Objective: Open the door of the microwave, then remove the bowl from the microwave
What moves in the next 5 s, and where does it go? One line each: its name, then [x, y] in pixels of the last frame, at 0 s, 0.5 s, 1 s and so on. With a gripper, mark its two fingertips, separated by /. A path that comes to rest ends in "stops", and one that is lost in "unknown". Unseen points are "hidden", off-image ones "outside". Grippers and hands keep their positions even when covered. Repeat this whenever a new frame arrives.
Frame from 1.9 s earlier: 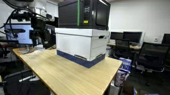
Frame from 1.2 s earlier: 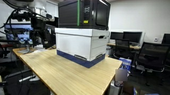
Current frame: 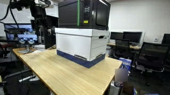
black microwave door: [70, 13] [70, 13] [70, 13] [70, 13] [70, 13] [70, 13] [70, 13] [70, 13] [68, 13] [62, 12] [53, 12]
black robot gripper: [39, 37]/[49, 35] [44, 23]/[52, 19] [53, 15]/[60, 11] [64, 12]/[71, 7] [69, 13]/[77, 9] [73, 15]/[80, 13] [77, 16]/[80, 15] [78, 16]/[80, 15] [72, 15]/[74, 14] [57, 15]/[60, 13] [37, 18]/[45, 15]

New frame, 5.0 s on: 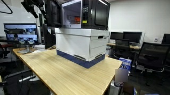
black microwave door: [53, 12] [52, 12] [52, 12] [52, 12] [52, 12] [51, 12] [46, 11] [42, 11] [40, 11] [39, 11] [39, 11]
black robot gripper: [37, 18]/[45, 15] [27, 14]/[36, 10] [29, 8]/[37, 3] outside outside outside [47, 5]/[54, 1] [44, 7]/[52, 3] [41, 8]/[50, 4] [39, 10]/[48, 6] [41, 9]/[50, 6]

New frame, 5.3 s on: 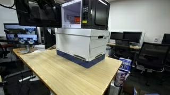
black robot gripper: [42, 9]/[52, 5] [37, 8]/[47, 4] [39, 9]/[49, 5] [42, 9]/[52, 6] [44, 10]/[54, 7] [46, 10]/[55, 7] [54, 10]/[63, 6] [64, 12]/[75, 8] [69, 16]/[79, 12] [69, 18]/[78, 15] [69, 21]/[77, 17]

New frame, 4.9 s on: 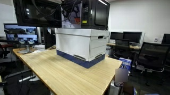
orange noodle bowl: [80, 20] [81, 20] [82, 20] [82, 20] [82, 20] [82, 20] [82, 20] [83, 20] [83, 19] [80, 18] [75, 18]
black robot gripper: [70, 21]/[77, 17] [68, 21]/[77, 17] [68, 19]/[77, 14] [68, 17]/[76, 11] [69, 18]/[77, 12] [73, 20]/[81, 14] [78, 19]/[82, 15] [80, 18]/[81, 16] [80, 17]/[81, 16] [78, 17]/[79, 16] [73, 17]/[74, 16]

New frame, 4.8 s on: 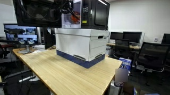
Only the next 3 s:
orange noodle bowl: [77, 17] [72, 18] [67, 20] [64, 22] [62, 23] [61, 24] [61, 26]
black robot gripper: [75, 17]/[76, 16] [70, 17]/[71, 16] [65, 17]/[66, 17] [63, 19]/[64, 18] [60, 21]/[61, 20] [59, 22]/[61, 21] [59, 22]/[60, 21]

